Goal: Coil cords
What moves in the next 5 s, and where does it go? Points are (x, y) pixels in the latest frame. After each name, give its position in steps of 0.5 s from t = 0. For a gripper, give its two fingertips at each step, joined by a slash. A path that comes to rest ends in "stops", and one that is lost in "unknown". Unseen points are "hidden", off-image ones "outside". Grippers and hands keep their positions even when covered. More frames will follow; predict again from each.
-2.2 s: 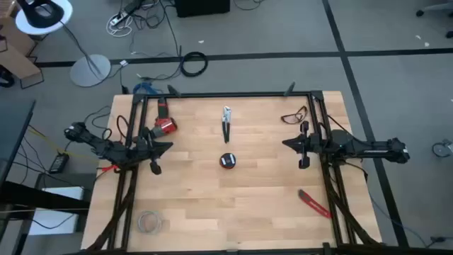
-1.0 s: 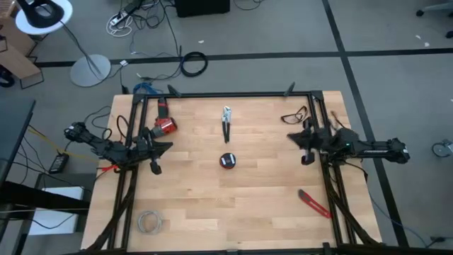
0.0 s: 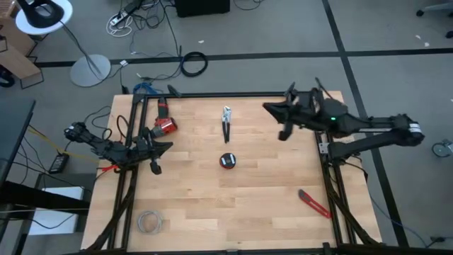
robot's left gripper: (173, 144)/(173, 145) (164, 140)/(164, 140) (156, 138)/(156, 139) (176, 146)/(176, 146) (185, 147)/(185, 147) stops
robot's right gripper: (260, 106)/(260, 106) (233, 128)/(233, 128) (228, 133)/(228, 133) (229, 136)/(229, 136) (234, 157)/(234, 152) (227, 171)/(226, 160) (228, 173)/(227, 160) (230, 174)/(229, 162) (230, 172)/(229, 162) stops

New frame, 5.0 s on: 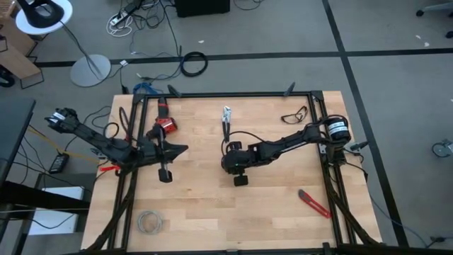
spool of red wire: hidden (221, 159) (229, 184) (231, 188) (231, 185) (230, 180) (230, 179) (224, 171) (221, 158) (223, 149) (218, 154)
robot's left gripper: (189, 148)/(189, 148) (192, 143)/(193, 144) (197, 146)/(199, 151) (199, 146)/(201, 150) stops
robot's right gripper: (229, 169)/(228, 165) (223, 163)/(223, 159) (229, 167)/(228, 164) (234, 182)/(233, 179) (242, 188)/(239, 183) (240, 180)/(238, 177) (239, 180)/(239, 180) (233, 173)/(233, 173) (228, 161)/(228, 161) (233, 157)/(233, 157) (228, 161)/(228, 161)

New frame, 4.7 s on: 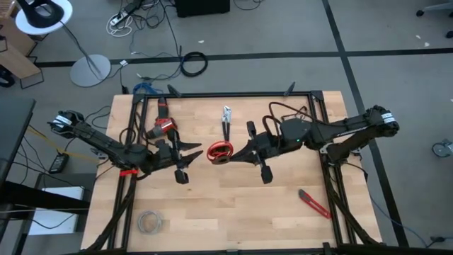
spool of red wire: (220, 153) (217, 154) (215, 151) (215, 151) (216, 150) (217, 152) (219, 156) (221, 159) (222, 158) (220, 151) (214, 147)
robot's left gripper: (201, 145)/(203, 151) (202, 146)/(203, 152) (204, 150)/(205, 156) (204, 154)/(205, 160) (207, 151)/(208, 157) (212, 152)/(212, 157) (211, 153)/(211, 155) (210, 153)/(210, 154) (205, 155)/(205, 155) (208, 152)/(208, 155) (208, 150)/(210, 161)
robot's right gripper: (230, 160)/(230, 160) (227, 161)/(227, 161) (225, 157)/(225, 157) (225, 157)/(225, 157) (225, 157)/(225, 157) (225, 158)/(225, 158) (227, 161)/(227, 161) (229, 163)/(229, 163) (231, 166)/(231, 166) (225, 158)/(225, 158) (221, 149)/(221, 149)

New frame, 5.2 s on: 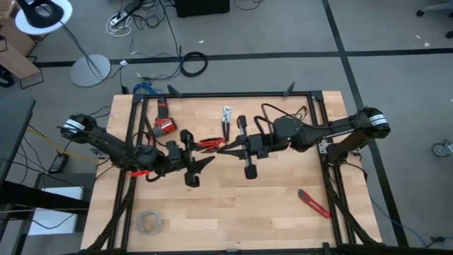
robot's left gripper: (213, 145)/(215, 157) (215, 144)/(217, 155) (216, 148)/(216, 150) (216, 150)/(216, 151) (219, 152)/(219, 152) (220, 150)/(220, 150) (220, 147)/(220, 147) (220, 152)/(221, 154) (217, 149)/(217, 157) (223, 143)/(222, 156) (228, 141)/(229, 153)

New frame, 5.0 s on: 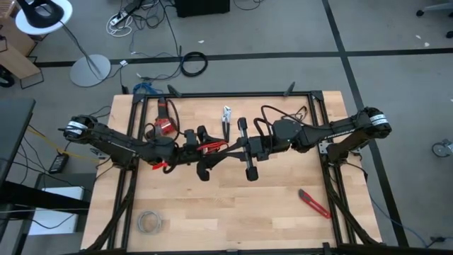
spool of red wire: (212, 149) (212, 151) (213, 158) (215, 167) (219, 168) (223, 168) (224, 168) (224, 169) (225, 170) stops
robot's left gripper: (228, 141)/(229, 153) (228, 136)/(228, 138) (221, 128)/(222, 129) (214, 125)/(215, 125) (210, 129)/(210, 129) (215, 144)/(216, 148) (211, 159)/(211, 168) (214, 159)/(214, 168) (215, 154)/(216, 160) (215, 152)/(215, 152) (214, 139)/(214, 139)
robot's right gripper: (218, 154)/(218, 154) (219, 156)/(219, 156) (221, 166)/(221, 166) (223, 173)/(223, 173) (225, 171)/(225, 171) (235, 175)/(235, 175) (235, 173)/(235, 173) (233, 173)/(233, 173) (233, 173)/(233, 173) (235, 177)/(235, 177) (234, 178)/(234, 178)

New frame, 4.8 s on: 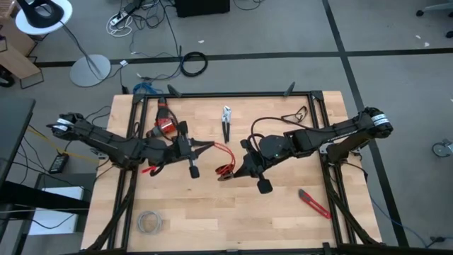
spool of red wire: (225, 171) (222, 175) (220, 170) (224, 160) (227, 155) (227, 163) (225, 160) (222, 157) (221, 154) (223, 153) (225, 152)
robot's left gripper: (214, 143)/(214, 143) (215, 143)/(215, 143) (215, 149)/(215, 149) (207, 142)/(207, 142) (199, 133)/(199, 133) (197, 130)/(197, 130) (203, 139)/(203, 139) (208, 146)/(208, 146) (209, 149)/(209, 149) (209, 150)/(209, 150) (208, 155)/(208, 155)
robot's right gripper: (235, 177)/(235, 177) (232, 180)/(232, 180) (229, 174)/(229, 174) (230, 165)/(230, 165) (236, 159)/(236, 159) (235, 172)/(235, 172) (229, 173)/(229, 173) (226, 163)/(226, 163) (228, 158)/(228, 158) (231, 158)/(231, 158) (232, 156)/(232, 156)

